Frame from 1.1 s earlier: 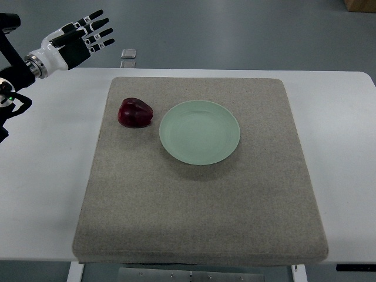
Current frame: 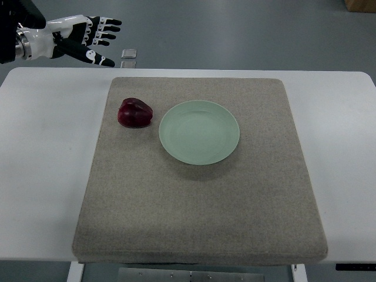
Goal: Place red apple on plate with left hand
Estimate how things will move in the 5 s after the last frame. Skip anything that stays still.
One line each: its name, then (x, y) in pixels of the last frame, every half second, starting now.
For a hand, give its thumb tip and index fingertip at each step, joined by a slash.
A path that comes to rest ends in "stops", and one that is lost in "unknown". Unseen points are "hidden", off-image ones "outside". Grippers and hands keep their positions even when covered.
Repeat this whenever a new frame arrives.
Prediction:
dark red apple: (135, 113) (135, 113) (135, 113) (136, 113) (136, 112) (158, 114) (189, 119) (199, 123) (206, 112) stops
left five-fingered robot hand: (114, 65)/(121, 23) (113, 115)/(139, 77) (125, 130)/(153, 96) (126, 131)/(154, 99) (126, 131)/(151, 105) (149, 132)/(174, 107) (179, 137)/(206, 111) (186, 134)/(213, 101) (189, 92)/(201, 42) (159, 47)/(152, 17) (129, 32)/(121, 20)

